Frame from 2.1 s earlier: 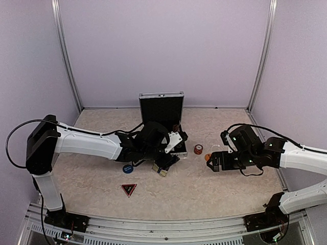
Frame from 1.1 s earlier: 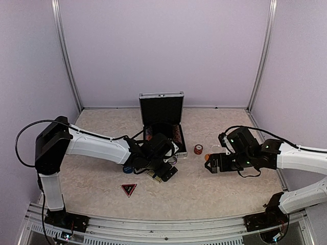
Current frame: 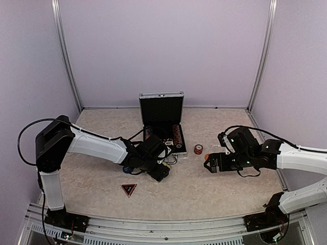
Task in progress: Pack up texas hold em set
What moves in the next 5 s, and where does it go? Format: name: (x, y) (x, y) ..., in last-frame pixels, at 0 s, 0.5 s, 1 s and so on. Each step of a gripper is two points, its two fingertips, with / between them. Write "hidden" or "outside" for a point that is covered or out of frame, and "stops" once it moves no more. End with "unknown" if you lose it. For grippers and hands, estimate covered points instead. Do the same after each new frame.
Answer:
blue and cream card box: (159, 171) (168, 157) (179, 155) (179, 153) (179, 155) (178, 156) (178, 156) (177, 153) (178, 137) (174, 128) (171, 127)
robot's left gripper: (156, 165)/(167, 175) (165, 153)/(175, 162) (180, 147)/(187, 157) (180, 143)/(184, 153) (182, 146)/(185, 157) (183, 147)/(186, 159) (182, 147)/(186, 159) (181, 144)/(186, 160) (135, 132)/(149, 136) (110, 134)/(127, 131) (99, 138)/(116, 135)
robot's right gripper: (205, 164)/(223, 163) (199, 156)/(212, 152) (186, 162)/(192, 149) (186, 158)/(190, 143) (187, 152)/(188, 138) (181, 152)/(180, 141) (180, 150)/(178, 142) (178, 148)/(178, 139) (179, 129)/(186, 120) (165, 126)/(175, 116) (166, 128)/(172, 116)

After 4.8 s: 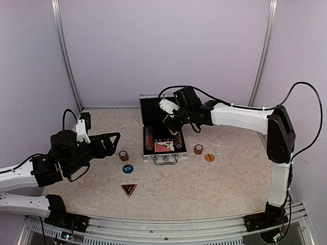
blue and cream card box: (172, 125) (171, 130) hidden hidden (162, 134) stops
robot's left gripper: (102, 137)/(119, 134) (98, 139)/(115, 136) (98, 142)/(115, 139) (99, 142)/(116, 139) (99, 142)/(117, 139) (100, 142)/(117, 138) (101, 143)/(118, 140) (100, 143)/(117, 139) (101, 145)/(117, 141) (101, 145)/(118, 141) (100, 143)/(116, 139)
robot's right gripper: (165, 124)/(173, 113) (166, 131)/(169, 119) (159, 139)/(161, 125) (160, 140)/(162, 121) (165, 138)/(168, 119) (166, 136)/(170, 118) (165, 137)/(170, 118) (166, 119)/(172, 109) (164, 128)/(164, 126) (162, 133)/(163, 132) (162, 130)/(163, 129)

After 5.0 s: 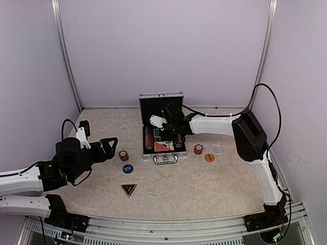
robot's left gripper: (100, 143)/(116, 139) (100, 145)/(116, 140) (101, 145)/(117, 141) (101, 141)/(119, 137) (104, 139)/(123, 136) (106, 141)/(126, 138) (103, 150)/(122, 147) (107, 156)/(127, 153) (109, 156)/(130, 154) stops
robot's right gripper: (162, 131)/(163, 129) (164, 135)/(165, 133) (160, 99)/(176, 92) (155, 110)/(172, 108) (179, 115)/(199, 111) (199, 133)/(218, 127) (205, 144)/(223, 137) (211, 148)/(229, 143) (210, 149)/(226, 146) (210, 149)/(224, 147) (212, 149)/(222, 147)

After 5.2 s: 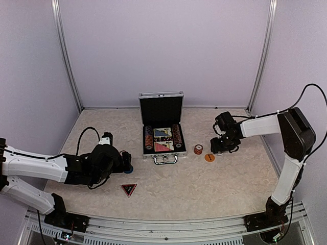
clear round dealer button: (217, 150) (209, 133) (174, 132) (163, 134) (163, 135) (164, 138) stops
robot's right gripper: (213, 149)/(223, 147) (207, 133)/(218, 130) (170, 129)/(180, 124) (159, 133)/(168, 127) (161, 134)/(170, 128) (162, 138)/(175, 129) (165, 139)/(175, 131) (166, 135)/(176, 128) (168, 136)/(178, 130) (164, 140)/(173, 133) (165, 141)/(174, 134)

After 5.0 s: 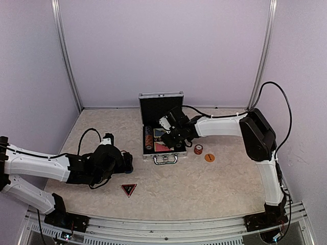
robot's left gripper: (112, 159)/(132, 157) (112, 160)/(132, 157) (112, 160)/(132, 158) (113, 162)/(133, 159) (113, 161)/(133, 159) (115, 160)/(135, 158) (115, 160)/(135, 158) (114, 161)/(134, 160) (113, 161)/(134, 159) (113, 162)/(133, 159) (112, 175)/(132, 174)
robot's right gripper: (165, 142)/(173, 134) (166, 139)/(175, 132) (170, 134)/(179, 128) (169, 134)/(178, 128) (168, 135)/(178, 129) (161, 133)/(172, 126) (158, 131)/(168, 125) (163, 134)/(171, 129) (164, 133)/(171, 129) (163, 139)/(174, 131) (161, 150)/(173, 139)

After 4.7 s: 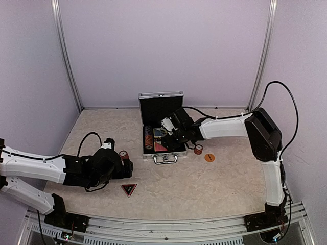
robot's left gripper: (112, 166)/(132, 164) (115, 180)/(137, 182) (119, 186)/(141, 189) (120, 188)/(142, 190) (120, 187)/(140, 186) (120, 187)/(137, 186) (120, 186)/(138, 185) (120, 185)/(139, 183) stops
robot's right gripper: (162, 145)/(174, 135) (162, 150)/(173, 139) stops

